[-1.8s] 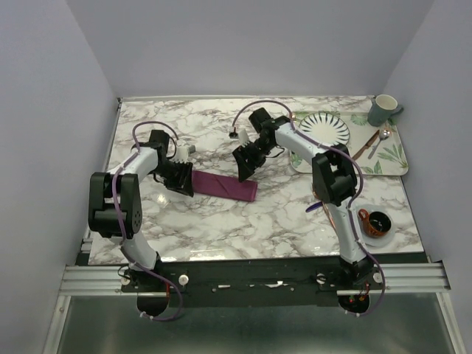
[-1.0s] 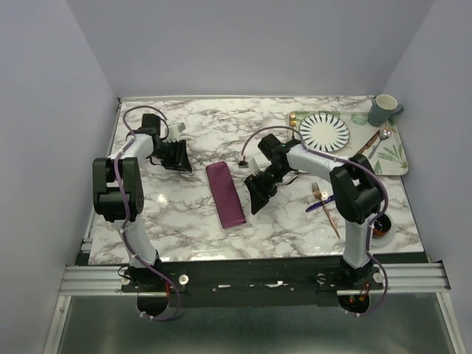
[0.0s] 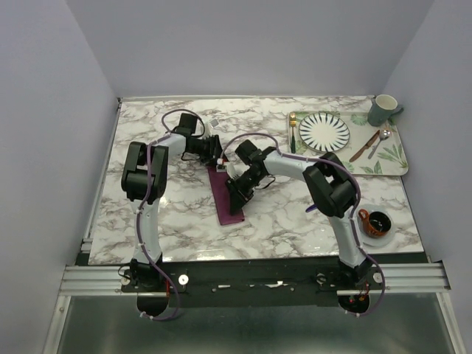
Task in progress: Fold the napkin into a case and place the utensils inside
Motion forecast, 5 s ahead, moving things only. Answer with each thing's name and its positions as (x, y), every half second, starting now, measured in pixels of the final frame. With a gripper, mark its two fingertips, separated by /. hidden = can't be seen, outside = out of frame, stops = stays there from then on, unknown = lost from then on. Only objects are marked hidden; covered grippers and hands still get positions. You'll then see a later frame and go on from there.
copper fork: hidden (325, 209) (325, 209) (325, 206) (323, 200) (322, 194) (264, 137) (215, 147) (215, 153) (219, 167) (219, 171)
robot's left gripper: (226, 165)/(230, 164) (233, 176)/(237, 176) (222, 152)/(231, 154) (213, 149)/(223, 153) (211, 155)/(221, 158) (207, 153)/(218, 157) (180, 151)/(198, 150) (177, 154)/(195, 151) (174, 154)/(192, 151) (172, 159)/(189, 156) (170, 164)/(188, 160)
robot's right gripper: (231, 214)/(232, 213) (231, 207)/(235, 201) (279, 180)/(289, 173) (321, 203)/(330, 198) (322, 207)/(328, 205) (320, 191)/(320, 191) (262, 135)/(262, 135) (215, 146)/(215, 146) (214, 153)/(214, 153) (218, 165)/(218, 165) (217, 170)/(217, 170)

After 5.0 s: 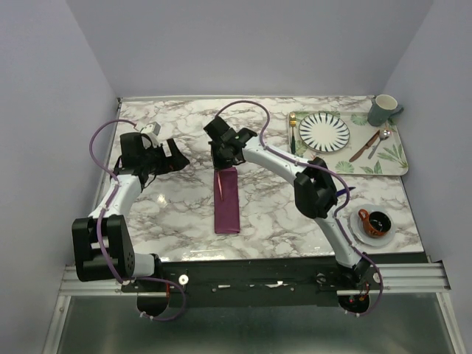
copper fork: (219, 171) (223, 178) (223, 178) (223, 178) (223, 178) (223, 178) (223, 180) (223, 186) (225, 192) (226, 197) (226, 198)
robot's left gripper: (170, 164)/(188, 160) (170, 166)/(187, 162) (184, 168)/(192, 166) (209, 177)/(215, 172) (217, 177)/(220, 175) (219, 176)/(219, 176) (218, 172)/(218, 172) (217, 169)/(217, 169) (217, 169)/(217, 169) (217, 169)/(217, 169) (213, 167)/(218, 159)
robot's right gripper: (217, 170)/(217, 170) (221, 179)/(221, 179) (222, 180)/(222, 180) (222, 182)/(222, 182) (222, 183)/(222, 183) (222, 183)/(222, 183) (222, 185)/(222, 185) (223, 190)/(223, 190) (223, 193)/(226, 193) (219, 187)/(228, 186) (216, 169)/(234, 166)

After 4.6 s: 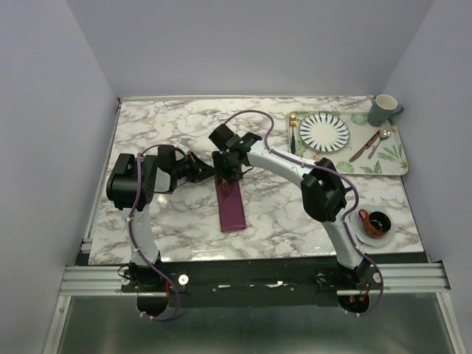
iridescent blue knife: (330, 199) (330, 199) (330, 199) (330, 199) (329, 199) (323, 201) hidden hidden (285, 202) stops
robot's left gripper: (216, 169)/(217, 169) (211, 165)/(216, 158) (188, 146)/(197, 143) (195, 141)/(205, 143) (196, 142)/(206, 145) (194, 142)/(204, 143) (190, 143)/(200, 144) (189, 144)/(200, 145) (187, 138)/(197, 138) (186, 141)/(196, 140) (182, 142)/(193, 141)
robot's right gripper: (218, 185)/(228, 184) (222, 163)/(240, 159) (303, 174)/(314, 158) (327, 204)/(325, 190) (324, 205)/(321, 195) (310, 207)/(310, 207) (287, 221)/(287, 221) (285, 208)/(270, 199) (270, 169)/(277, 158) (273, 198)/(286, 197) (278, 205)/(287, 206)

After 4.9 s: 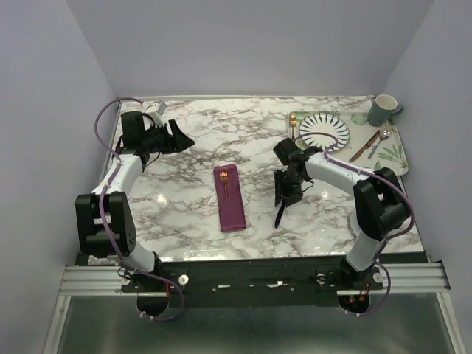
iridescent blue knife: (285, 202) (283, 202) (270, 187) (242, 157) (230, 148) (228, 154) (229, 162) (230, 168) (232, 171) stops
robot's left gripper: (182, 142)/(193, 141) (181, 142)/(192, 141) (181, 143)/(191, 142) (180, 149)/(192, 148) (179, 150)/(191, 148) (176, 150)/(187, 148) (172, 152)/(184, 149) (171, 154)/(183, 151) (174, 153)/(184, 151) (208, 147)/(212, 144) (230, 145)/(232, 142)
robot's right gripper: (277, 204)/(286, 205) (282, 205)/(287, 206) (280, 199)/(280, 199) (237, 152)/(237, 152) (232, 153)/(232, 153) (230, 157)/(230, 157) (230, 170)/(230, 170) (232, 177)/(232, 177) (235, 181)/(235, 181) stops

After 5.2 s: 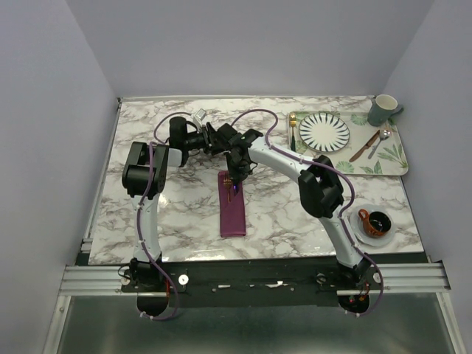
iridescent blue knife: (233, 171) (233, 171) (234, 173) (235, 178) (235, 183) (236, 185) (236, 187) (237, 189) (237, 189) (237, 190) (236, 193)
robot's left gripper: (231, 147)/(233, 143) (234, 153)/(236, 149) (235, 153)/(235, 152) (236, 153)/(236, 153) (236, 156)/(236, 156) (237, 157)/(237, 157) (237, 161)/(237, 161) (239, 163)/(239, 163) (241, 160)/(241, 160) (241, 169)/(241, 169) (241, 173)/(241, 173)
robot's right gripper: (236, 183)/(236, 183) (236, 183)/(236, 183) (233, 184)/(239, 183) (228, 175)/(242, 173) (246, 168)/(252, 168) (240, 175)/(246, 176) (241, 179)/(247, 180) (242, 180)/(243, 180) stops

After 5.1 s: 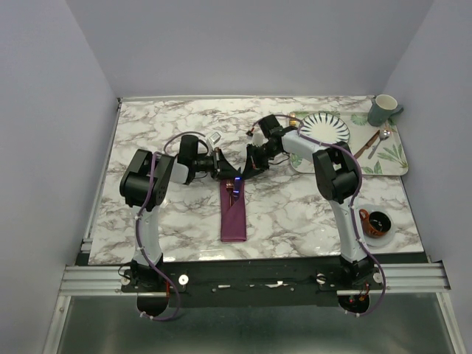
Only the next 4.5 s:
robot's left gripper: (241, 174)/(241, 174) (241, 176)/(241, 176) (239, 175)/(239, 175) (238, 182)/(239, 181) (236, 179)/(240, 177) (236, 183)/(242, 180) (231, 177)/(240, 175) (216, 169)/(230, 168) (194, 129)/(212, 135) (188, 144)/(208, 150)
robot's right gripper: (243, 178)/(243, 178) (243, 178)/(243, 178) (243, 178)/(243, 178) (243, 178)/(243, 178) (243, 177)/(243, 177) (243, 177)/(243, 177) (244, 177)/(244, 177) (239, 172)/(249, 174) (258, 134)/(275, 130) (291, 170)/(310, 158)

